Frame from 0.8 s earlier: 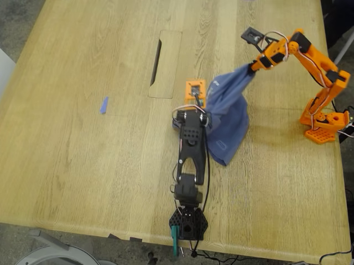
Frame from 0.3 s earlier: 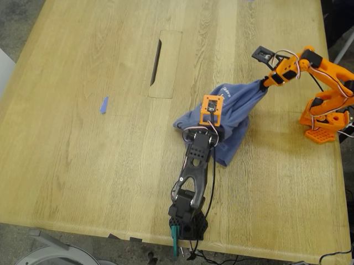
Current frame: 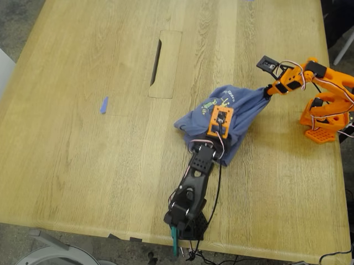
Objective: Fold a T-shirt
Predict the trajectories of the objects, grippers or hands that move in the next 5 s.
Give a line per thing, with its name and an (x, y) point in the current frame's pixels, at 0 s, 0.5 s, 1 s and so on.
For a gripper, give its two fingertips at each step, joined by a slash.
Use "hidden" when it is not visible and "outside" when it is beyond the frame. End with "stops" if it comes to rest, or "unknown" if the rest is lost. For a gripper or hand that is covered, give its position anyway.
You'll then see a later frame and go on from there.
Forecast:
blue T-shirt: (222, 120) (224, 123) (225, 125) (226, 127) (227, 130) stops
left gripper: (220, 145)/(224, 146) (230, 158)/(233, 161) (232, 166)/(235, 168) (229, 173)/(233, 176) (227, 179)/(235, 184) (197, 164)/(230, 176) (183, 142)/(224, 151) (192, 123)/(225, 132) (213, 125)/(223, 129) (211, 132)/(215, 133) (199, 133)/(204, 133)
right gripper: (264, 91)/(267, 96) (270, 99)/(272, 104) (269, 107)/(271, 112) (271, 113)/(273, 119) (277, 110)/(274, 122) (283, 103)/(278, 118) (268, 95)/(263, 112) (245, 98)/(245, 106) (231, 107)/(232, 112) (232, 115)/(234, 119) (251, 113)/(253, 118)

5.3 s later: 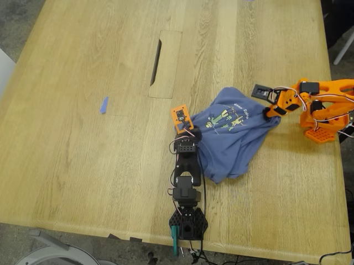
left gripper: (192, 133)/(196, 132) (205, 131)/(209, 131) (217, 128)/(222, 129) (213, 128)/(217, 128) (197, 130)/(201, 129) (177, 137)/(181, 134) (157, 156)/(160, 153) (147, 186)/(149, 182) (145, 199)/(147, 195) (145, 209)/(145, 205) (145, 209)/(145, 205)
right gripper: (264, 112)/(267, 116) (249, 109)/(251, 114) (234, 107)/(236, 112) (235, 110)/(237, 115) (250, 112)/(252, 117) (265, 105)/(267, 111) (280, 97)/(280, 102) (304, 89)/(303, 94) (320, 87)/(318, 91) (334, 86)/(331, 88) (334, 86)/(331, 88)

